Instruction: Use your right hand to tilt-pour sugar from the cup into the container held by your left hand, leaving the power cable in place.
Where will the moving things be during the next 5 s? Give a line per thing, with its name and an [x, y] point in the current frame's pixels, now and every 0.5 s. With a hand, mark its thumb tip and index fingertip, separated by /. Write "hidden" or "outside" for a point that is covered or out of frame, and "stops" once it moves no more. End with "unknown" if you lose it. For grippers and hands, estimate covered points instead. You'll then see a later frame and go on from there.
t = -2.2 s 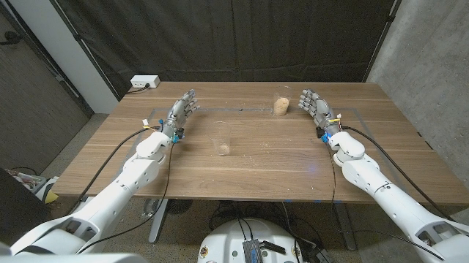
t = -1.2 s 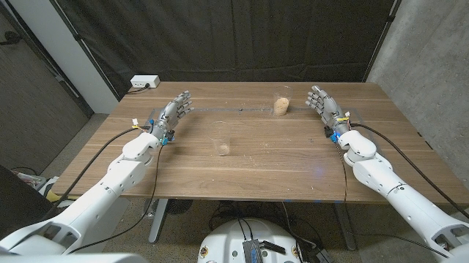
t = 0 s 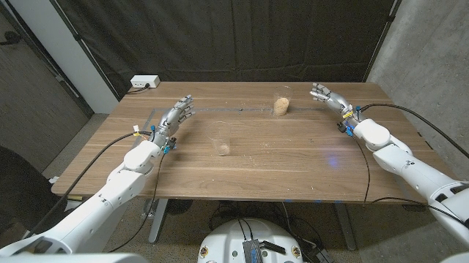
right robot hand: [311, 92]/[314, 84] [312, 102]/[317, 92] [314, 107]/[320, 95] [309, 110]/[316, 95] [304, 114]/[311, 97] [298, 113]/[304, 96] [291, 111]/[296, 94] [285, 108]/[290, 93] [281, 106]/[287, 92] [276, 104]/[284, 94] [275, 104]/[282, 94]

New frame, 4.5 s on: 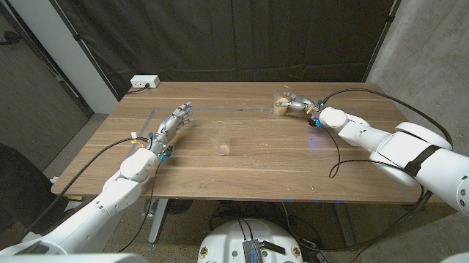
clear plastic cup with sugar: [282, 101] [282, 101] [282, 101] [280, 101] [279, 101] [279, 101] [281, 98] [284, 96] [287, 92] [295, 90] [300, 86]
right robot hand: [276, 104]/[284, 94] [275, 104]/[282, 94] [274, 103]/[281, 94] [273, 104]/[279, 95] [271, 105]/[277, 96] [271, 104]/[277, 96] [274, 101]/[280, 94] [277, 98]/[283, 91] [280, 94]/[287, 87] [288, 90]/[295, 85] [294, 86]/[300, 81]

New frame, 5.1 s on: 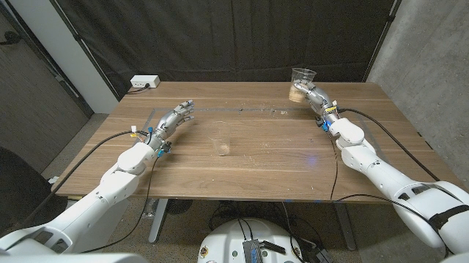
clear plastic cup with sugar: [300, 85] [301, 84] [301, 83] [302, 82] [304, 78] [307, 74] [310, 71] [311, 69] [312, 68] [310, 68] [307, 67]
left robot hand: [189, 107]/[192, 101] [190, 108]/[192, 101] [190, 110]/[193, 102] [191, 113]/[193, 103] [192, 116]/[194, 106] [193, 120]/[195, 109] [195, 124]/[197, 112] [197, 129]/[200, 114] [199, 134]/[202, 116] [196, 138]/[200, 118] [192, 143]/[198, 120]
right robot hand: [295, 85]/[300, 80] [295, 84]/[300, 79] [295, 83]/[300, 78] [295, 81]/[300, 77] [298, 77]/[303, 73] [300, 74]/[305, 69] [302, 71]/[307, 66] [303, 70]/[309, 65] [305, 69]/[310, 64] [303, 68]/[307, 63] [299, 67]/[304, 63]

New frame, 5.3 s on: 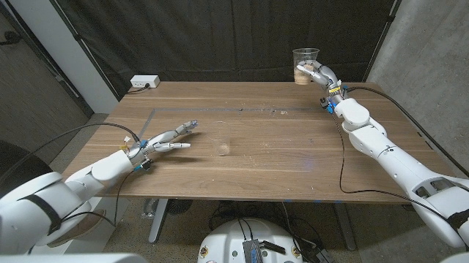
clear plastic cup with sugar: [304, 66] [304, 66] [307, 66] [311, 66] [318, 66] [323, 65] [327, 65] [328, 65] stops
empty clear plastic cup: [221, 138] [221, 138] [221, 138] [221, 138] [221, 138] [222, 139] [225, 138] [228, 138] [229, 138] [229, 132] [227, 122]
left robot hand: [191, 145]/[196, 121] [193, 148]/[201, 124] [197, 149]/[205, 124] [205, 148]/[212, 123] [215, 148]/[220, 123] [225, 148]/[228, 125] [230, 148]/[233, 126] [233, 147]/[235, 126] [234, 145]/[236, 125] [235, 138]/[235, 119] [233, 126]/[231, 109]
right robot hand: [297, 66]/[302, 62] [297, 66]/[302, 62] [299, 66]/[304, 62] [304, 66]/[310, 62] [311, 66]/[316, 62] [316, 65]/[321, 61] [320, 65]/[324, 61] [322, 64]/[326, 61] stops

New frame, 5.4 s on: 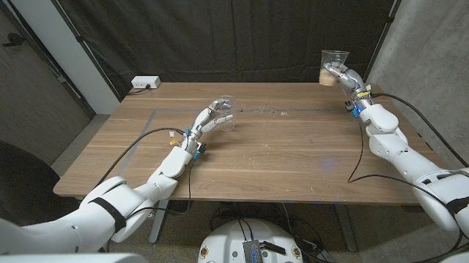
clear plastic cup with sugar: [332, 68] [335, 66] [337, 65] [340, 64] [343, 65] [345, 66] [347, 66] [348, 65] [349, 59] [349, 48] [340, 40]
empty clear plastic cup: [226, 113] [224, 113] [222, 112] [224, 98] [223, 92] [222, 91] [224, 91] stops
left robot hand: [232, 116]/[228, 101] [231, 114]/[226, 100] [230, 112]/[225, 99] [232, 99]/[226, 85] [232, 91]/[226, 80] [231, 87]/[226, 78] [232, 86]/[227, 79] stops
right robot hand: [325, 66]/[330, 63] [328, 64]/[333, 62] [331, 62]/[336, 60] [334, 62]/[339, 60] [337, 63]/[342, 61] [339, 64]/[344, 62] [342, 64]/[347, 63] [342, 62]/[347, 61] [343, 57]/[348, 56] [342, 46]/[347, 44] [332, 39]/[337, 35]

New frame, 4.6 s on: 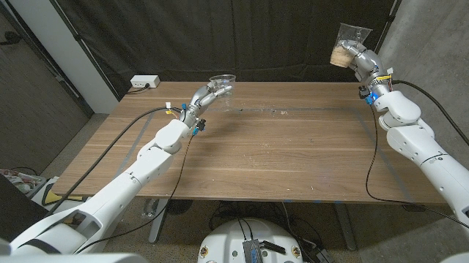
clear plastic cup with sugar: [349, 45] [337, 38] [326, 31] [314, 26] [303, 30] [290, 36] [276, 44] [266, 49] [261, 53] [257, 58] [254, 61]
empty clear plastic cup: [224, 93] [226, 94] [227, 94] [229, 95] [232, 96] [234, 97] [234, 98] stops
left robot hand: [232, 88]/[228, 81] [233, 88]/[229, 82] [234, 89]/[231, 83] [236, 90]/[232, 84] [239, 92]/[235, 85] [241, 94]/[238, 86] [242, 97]/[239, 87] stops
right robot hand: [341, 44]/[347, 41] [330, 38]/[335, 34] [319, 32]/[324, 27] [308, 28]/[312, 22] [296, 34]/[300, 26] [284, 41]/[288, 31] [272, 50]/[274, 39] [263, 57]/[264, 45] [257, 61]/[259, 50] [253, 66]/[254, 54] [251, 69]/[251, 58]

